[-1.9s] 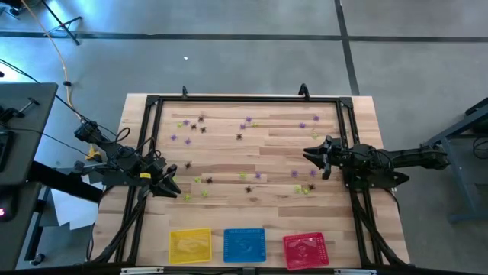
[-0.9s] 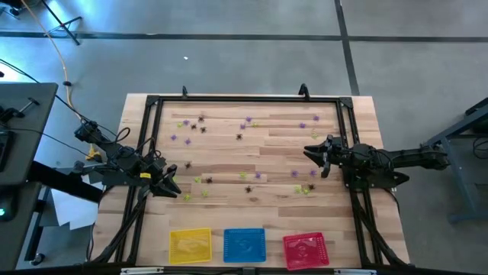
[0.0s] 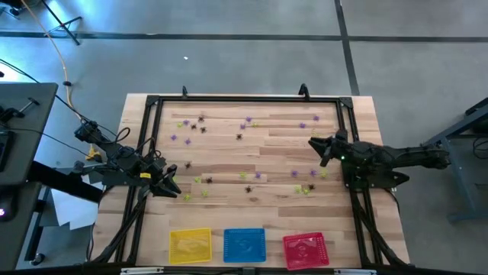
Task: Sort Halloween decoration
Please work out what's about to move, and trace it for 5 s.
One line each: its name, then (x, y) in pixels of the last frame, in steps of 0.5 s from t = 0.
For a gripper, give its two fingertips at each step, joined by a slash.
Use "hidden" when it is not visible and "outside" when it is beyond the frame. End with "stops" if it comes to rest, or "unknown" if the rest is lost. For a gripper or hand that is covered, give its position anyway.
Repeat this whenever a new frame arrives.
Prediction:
robot's right gripper: (308, 141)/(310, 138) (323, 145)/(327, 142) (314, 138)/(318, 136) (314, 137)/(318, 134) (312, 138)/(315, 135) (315, 139)/(315, 139) (317, 141)/(317, 141) (309, 186)/(309, 186) (309, 245)/(309, 245) (305, 245)/(305, 245) (305, 248)/(310, 245)

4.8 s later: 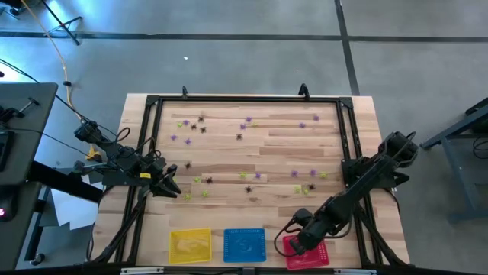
green toy spider: (298, 189) (298, 189) hidden hidden hidden hidden hidden hidden hidden hidden (293, 258)
robot's right gripper: (303, 246)/(307, 244) (310, 228)/(315, 225) (303, 193)/(307, 190) (296, 189)/(300, 186) (296, 189)/(300, 186) (297, 195)/(298, 194) (290, 237)/(291, 236) (299, 253)/(301, 252) (299, 231)/(306, 227) (290, 180)/(296, 174) (291, 175)/(298, 168)

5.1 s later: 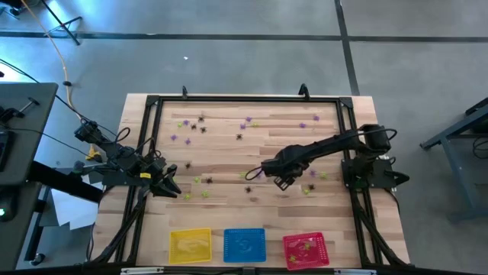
robot's right gripper: (293, 177)/(300, 170) (293, 177)/(299, 171) (294, 177)/(296, 175) (295, 179)/(296, 178) (297, 171)/(299, 169) (295, 166)/(302, 161) (295, 168)/(301, 163) (298, 167)/(299, 167) (294, 169)/(294, 169) (271, 195)/(271, 195) (251, 229)/(251, 229)

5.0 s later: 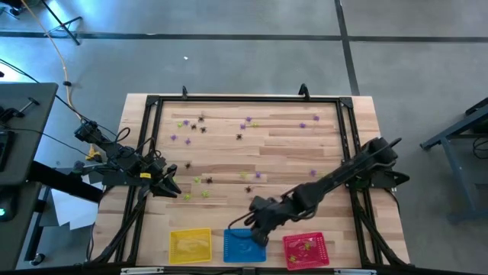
robot's right gripper: (251, 229)/(251, 229) (248, 235)/(248, 235) (245, 240)/(246, 238) (244, 242)/(245, 236) (241, 242)/(242, 235) (236, 244)/(236, 233) (235, 244)/(235, 234) (238, 239)/(238, 238) (247, 237)/(247, 237) (243, 241)/(243, 240) (241, 246)/(243, 238)

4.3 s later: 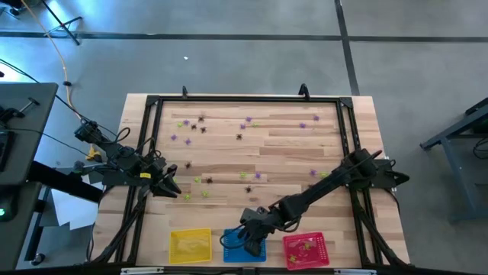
robot's left gripper: (180, 194)/(177, 197) (180, 194)/(177, 197) (180, 194)/(177, 197) (182, 191)/(179, 194) (189, 161)/(188, 165) (190, 172)/(189, 175) (210, 196)/(209, 201) (217, 216)/(216, 221) (225, 223)/(224, 229) (231, 229)/(229, 235) (231, 230)/(230, 235)
robot's right gripper: (245, 239)/(245, 239) (241, 245)/(243, 239) (242, 248)/(244, 240) (242, 248)/(244, 240) (243, 249)/(244, 241) (240, 244)/(242, 236) (241, 242)/(243, 234) (244, 239)/(246, 231) (238, 233)/(241, 226) (235, 224)/(239, 217) (234, 228)/(237, 222)

